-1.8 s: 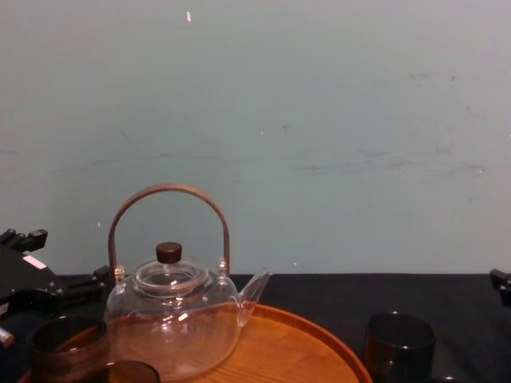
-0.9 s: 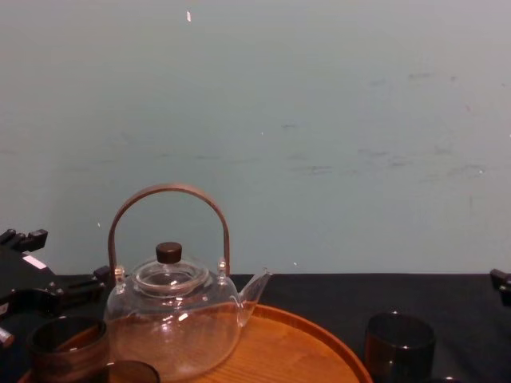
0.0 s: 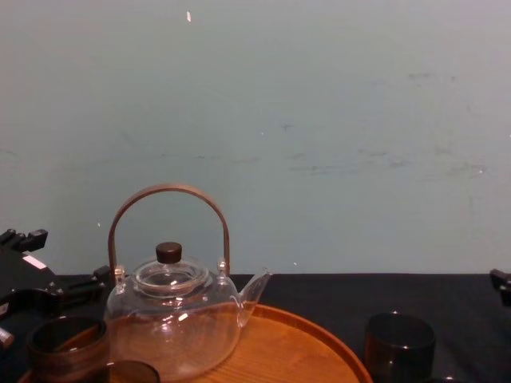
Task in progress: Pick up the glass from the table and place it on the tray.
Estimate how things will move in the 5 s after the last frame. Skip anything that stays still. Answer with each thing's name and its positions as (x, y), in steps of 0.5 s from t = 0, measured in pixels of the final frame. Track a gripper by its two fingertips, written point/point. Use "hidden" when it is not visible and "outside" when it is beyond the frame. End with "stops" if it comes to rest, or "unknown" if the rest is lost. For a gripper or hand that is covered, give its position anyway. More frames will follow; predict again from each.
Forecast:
right gripper: (509, 259)/(494, 279) (509, 263)/(489, 285) (504, 287)/(473, 318) (498, 311)/(456, 352) (494, 332)/(444, 379) (500, 344)/(448, 381) (498, 364)/(447, 381) outside outside outside outside

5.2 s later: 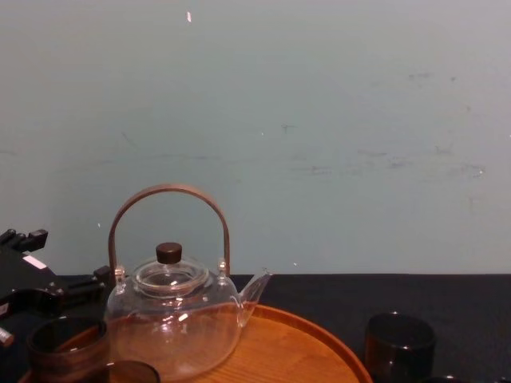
smoky brown glass cup: hidden hidden (397, 381) (339, 376) (260, 377) hidden hidden hidden hidden hidden hidden
right gripper: outside outside (415, 370)/(379, 381) (355, 355)/(313, 381) (279, 351)/(233, 381) (253, 363)/(207, 381) (251, 374)/(203, 381) (251, 381)/(200, 381) (258, 381)/(204, 381) (265, 367)/(212, 381) (298, 343)/(246, 381)

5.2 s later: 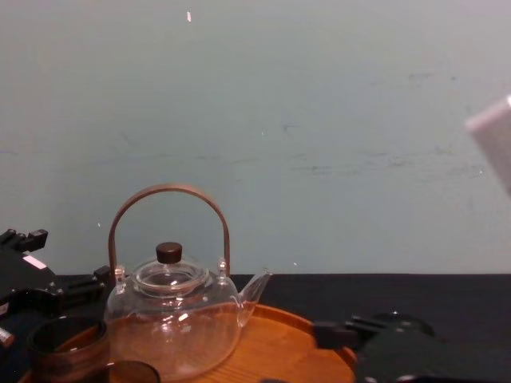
right gripper: (319, 335)/(266, 381) (428, 343)/(375, 381) (485, 340)/(435, 374) (493, 331)/(445, 358) (491, 332)/(442, 359) (480, 330)/(434, 356) (467, 317)/(422, 342) (452, 317)/(408, 343) (437, 318)/(394, 343) (423, 318)/(382, 343) (415, 319)/(378, 342)

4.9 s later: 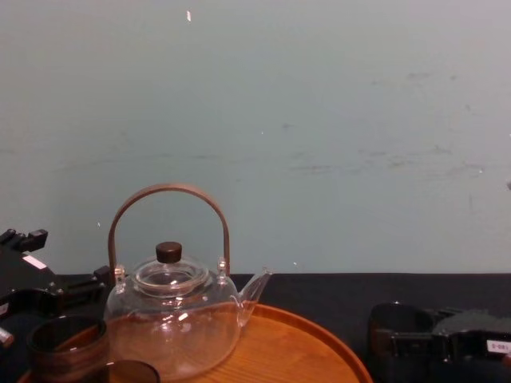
smoky brown glass cup: (401, 342) (402, 342) (402, 341) (402, 340) (402, 340) (393, 324) (335, 312) (295, 334) (291, 347) (289, 349) (287, 350)
right gripper: (415, 318)/(378, 342) (412, 322)/(378, 346) (411, 322)/(378, 346) (411, 322)/(379, 345) (410, 322)/(380, 345) (406, 307)/(372, 329) (347, 291)/(311, 318) (308, 314)/(273, 339) (305, 328)/(269, 358) (306, 330)/(270, 363) (315, 301)/(280, 334)

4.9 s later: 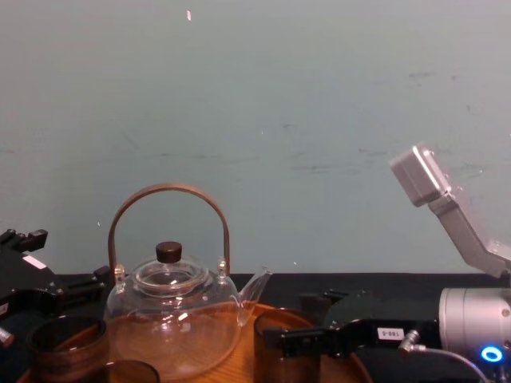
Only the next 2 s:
right gripper: (304, 302)/(269, 337) (359, 293)/(322, 322) (415, 283)/(375, 307) (450, 280)/(409, 299) (456, 285)/(414, 304)

